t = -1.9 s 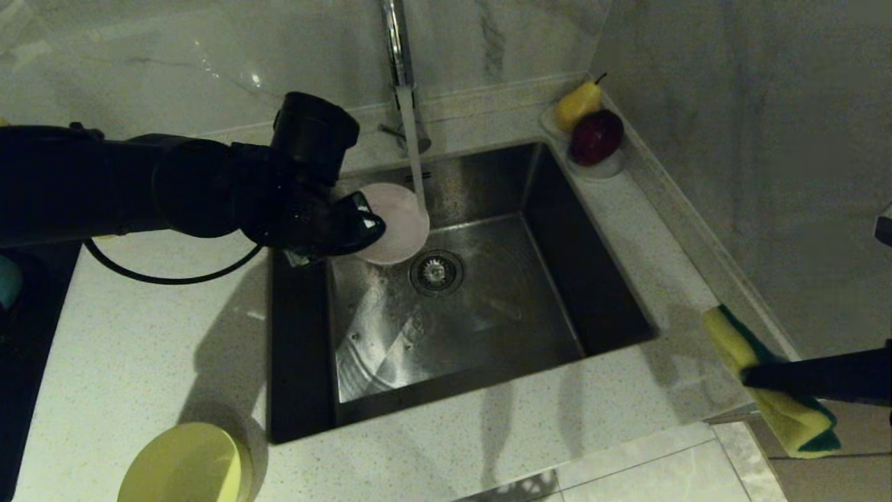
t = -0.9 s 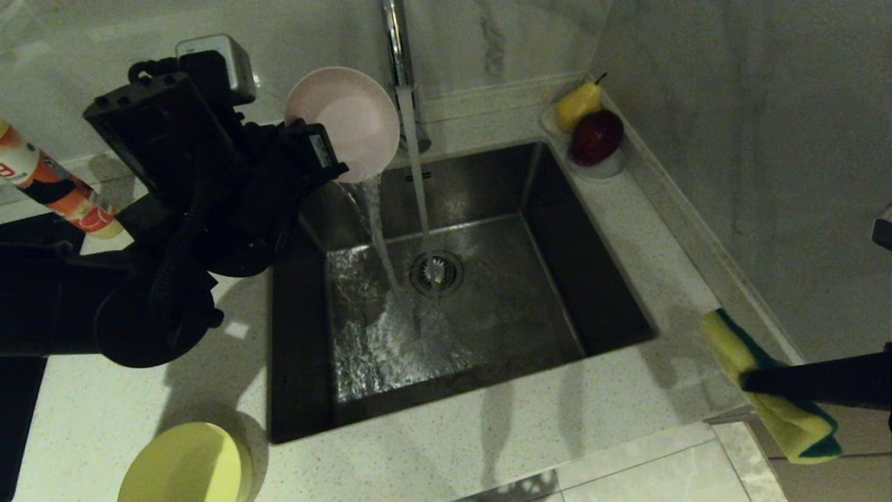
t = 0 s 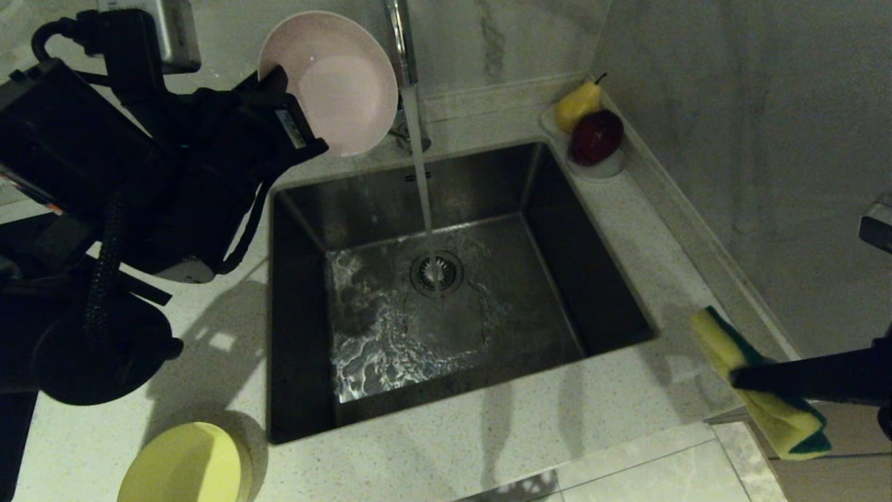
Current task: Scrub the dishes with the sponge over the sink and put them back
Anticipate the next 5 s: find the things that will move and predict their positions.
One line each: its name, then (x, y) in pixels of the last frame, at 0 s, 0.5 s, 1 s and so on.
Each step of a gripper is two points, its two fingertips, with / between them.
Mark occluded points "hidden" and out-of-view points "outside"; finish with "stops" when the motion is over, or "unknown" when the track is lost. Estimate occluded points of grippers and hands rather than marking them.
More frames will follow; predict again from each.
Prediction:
pink bowl: (329, 84) (337, 188) (402, 219) (446, 237) (467, 237) (475, 250) (479, 251) (485, 260) (491, 255) (488, 251) (485, 246)
yellow and green sponge: (761, 385) (758, 372) (695, 335) (601, 335) (533, 323) (505, 297) (508, 274) (511, 262) (510, 258) (501, 277) (502, 276)
robot's left gripper: (277, 76)/(278, 76) (292, 175)/(294, 176) (361, 216)/(362, 216) (404, 229)/(405, 229) (421, 221)/(422, 221) (427, 235)/(428, 236) (428, 234)/(429, 234) (437, 247)/(438, 247) (438, 233)/(439, 233) (438, 232)/(440, 232) (433, 223)/(435, 223)
robot's right gripper: (737, 383)/(737, 383) (734, 371)/(734, 371) (666, 336)/(667, 336) (577, 340)/(579, 340) (517, 328)/(518, 328) (490, 302)/(491, 302) (500, 275)/(501, 276) (507, 266)/(508, 266) (501, 261)/(503, 262) (490, 283)/(491, 284) (494, 286)/(495, 287)

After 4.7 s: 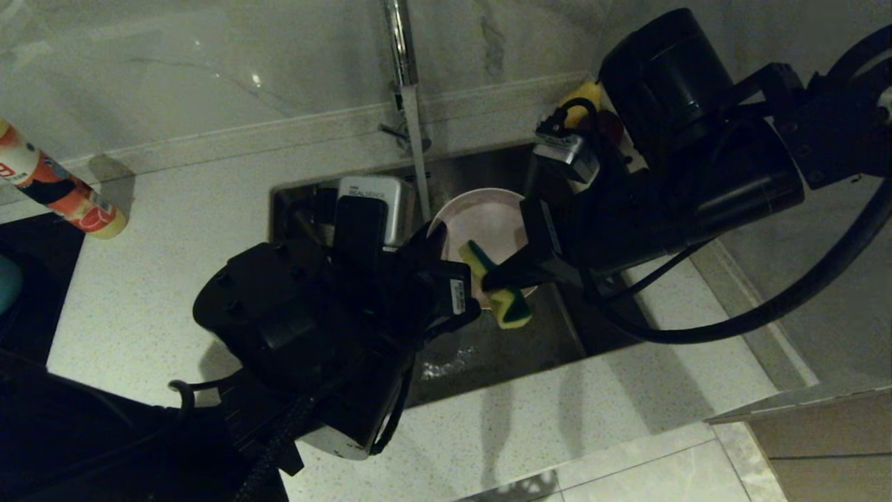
pink bowl: (486, 250) (484, 243) (481, 236) (474, 227) (463, 213) (463, 208) (461, 215) (458, 223) (443, 224) (427, 226) (420, 228)
yellow and green sponge: (496, 286) (506, 268) (516, 249) (525, 241) (524, 258) (490, 285) (482, 262) (477, 236) (510, 228) (543, 219) (648, 210)
robot's left gripper: (437, 228)/(438, 228) (429, 222)/(430, 222) (427, 216)/(428, 216) (424, 212)/(425, 212) (408, 198)/(409, 198) (407, 194)/(409, 194) (408, 198)/(409, 198) (406, 207)/(407, 207) (398, 206)/(399, 206) (379, 211)/(380, 211) (378, 242)/(379, 242)
robot's right gripper: (487, 290)/(488, 290) (507, 268)/(508, 269) (515, 240)/(517, 241) (515, 243)/(516, 244) (519, 262)/(520, 262) (483, 291)/(484, 292) (460, 275)/(462, 276) (467, 239)/(468, 240) (483, 234)/(485, 234) (525, 225)/(526, 226) (627, 187)/(628, 188)

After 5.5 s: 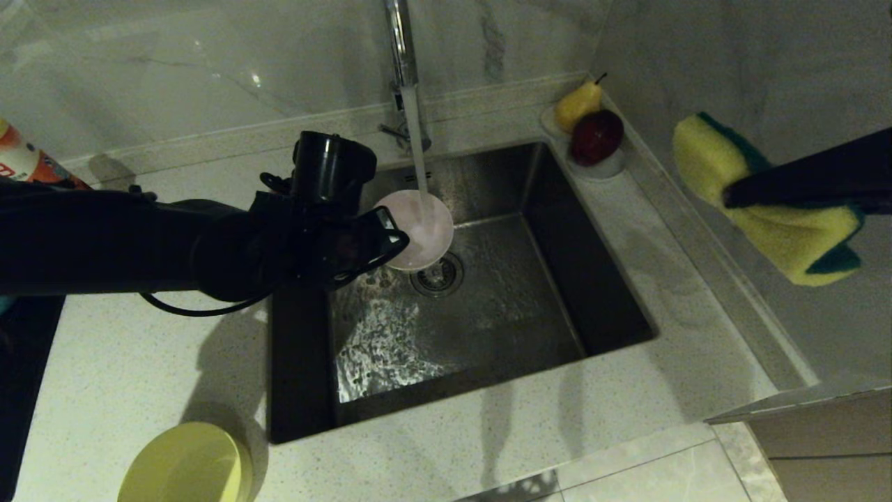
pink bowl: (413, 230) (420, 229) (419, 230) (390, 202) (357, 170) (323, 125) (296, 87) (284, 93) (267, 126) (227, 158) (158, 194)
yellow and green sponge: (765, 201) (792, 223) (789, 242) (800, 268) (814, 295) (811, 305) (785, 307) (771, 319) (773, 332) (771, 344) (769, 351)
robot's left gripper: (374, 241)/(374, 241) (385, 242)/(386, 241) (383, 243)/(383, 243) (357, 226)/(358, 226) (320, 182)/(321, 182) (269, 119)/(271, 118) (239, 74)/(240, 74) (234, 89)/(235, 89) (233, 155)/(234, 154) (172, 171)/(173, 170) (101, 223)/(102, 222)
robot's right gripper: (728, 205)/(728, 206) (755, 225)/(755, 227) (753, 240)/(753, 241) (763, 277)/(764, 278) (791, 301)/(791, 302) (787, 316)/(787, 316) (748, 309)/(749, 310) (738, 316)/(738, 316) (744, 321)/(745, 322) (744, 359)/(744, 360) (743, 354)/(744, 354)

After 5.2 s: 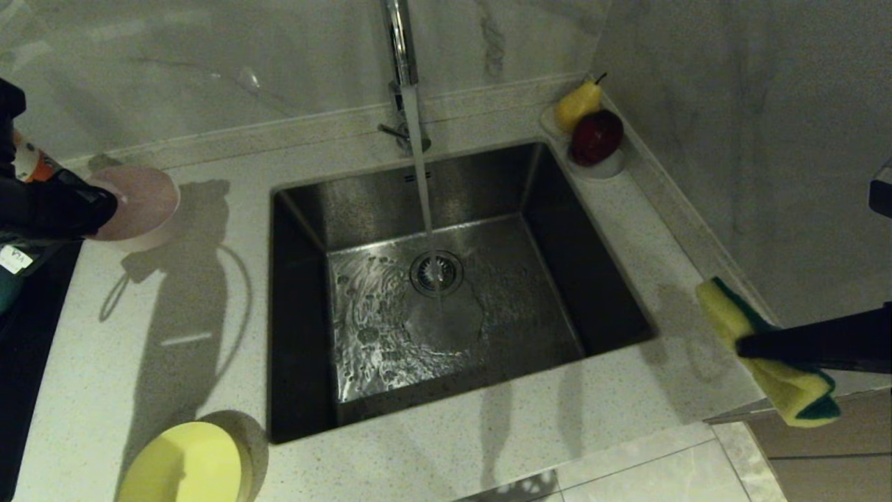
pink bowl: (131, 208) (118, 246) (111, 252) stops
yellow and green sponge: (768, 354) (768, 355) (778, 364) (792, 364) (803, 379) (799, 383) (767, 376) (757, 373) (750, 367) (743, 360) (737, 352)
robot's left gripper: (88, 234)/(89, 233) (73, 272)/(74, 272) (74, 287)/(81, 281) (29, 276)/(74, 236) outside/(16, 207) outside/(0, 333) outside outside outside outside outside
robot's right gripper: (743, 353)/(743, 353) (742, 354)/(742, 355) (752, 361)/(752, 362) (765, 362)/(766, 362) (775, 375)/(775, 376) (775, 381)/(775, 381) (747, 375)/(748, 376) (733, 374)/(734, 374) (748, 367)/(749, 368) (727, 365)/(728, 366) (721, 354)/(722, 355)

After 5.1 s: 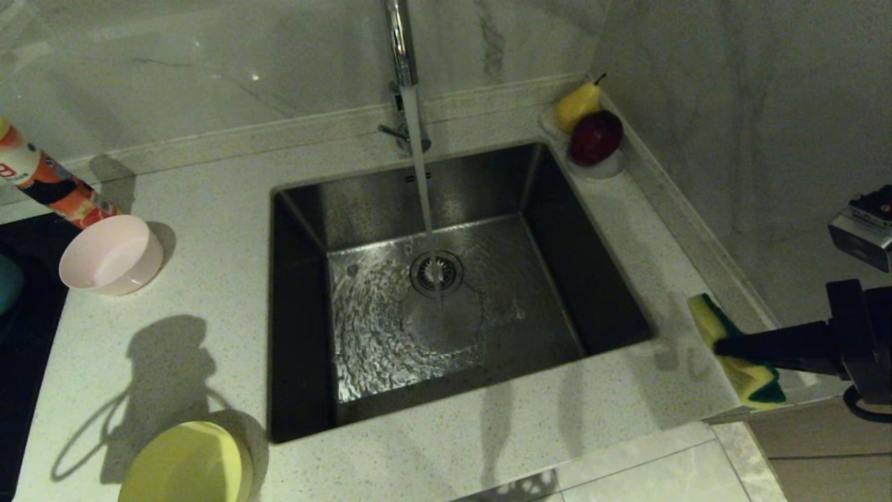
yellow and green sponge: (736, 351) (733, 355) (736, 351) (736, 353) (732, 356) (729, 356) (724, 357) (719, 352) (715, 355) (712, 361) (708, 366)
robot's left gripper: outside outside outside outside outside (56, 500)/outside (67, 501)/outside (82, 482)/(166, 501) (83, 469)/(168, 485) (71, 448)/(161, 459) (74, 412)/(165, 402)
robot's right gripper: (720, 353)/(721, 354) (716, 354)/(717, 355) (719, 352)/(720, 353) (719, 354)/(720, 355) (716, 357)/(717, 358) (713, 356)/(714, 357) (709, 359)/(709, 360) (704, 353)/(704, 354) (701, 355)/(702, 356) (698, 362)/(699, 363) (694, 361)/(695, 362)

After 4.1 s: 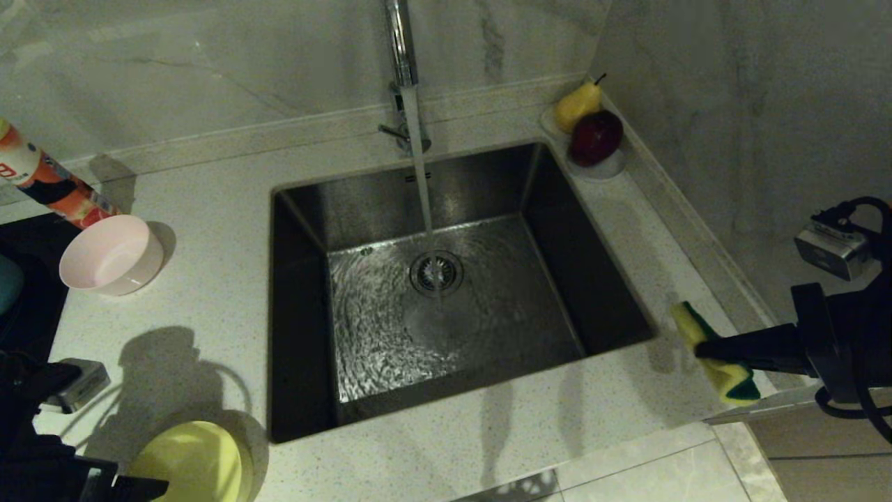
yellow and green sponge: (715, 356) (711, 361) (707, 367) (704, 372) (705, 368) (705, 364) (708, 374) (711, 379) (713, 380) stops
yellow-green bowl: (184, 480) (180, 473) (175, 465) (171, 459) (171, 459) (171, 459) (168, 446) (165, 439) (165, 436) (162, 430) (152, 413)
robot's left gripper: (78, 468)/(165, 484) (69, 442)/(161, 450) (72, 411)/(164, 401) (84, 430)/(170, 420) (100, 441)/(183, 433) (105, 442)/(187, 434) (84, 431)/(174, 423) (65, 418)/(160, 412) (54, 417)/(151, 407) (75, 434)/(167, 411) (97, 427)/(141, 416)
robot's right gripper: (701, 356)/(702, 357) (698, 362)/(699, 363) (693, 363)/(694, 364) (692, 374)/(693, 375) (694, 363)/(695, 364) (692, 363)/(693, 364) (694, 378)/(695, 379) (699, 384)/(700, 385) (700, 384)/(701, 385) (703, 382)/(704, 383) (705, 380)/(706, 381)

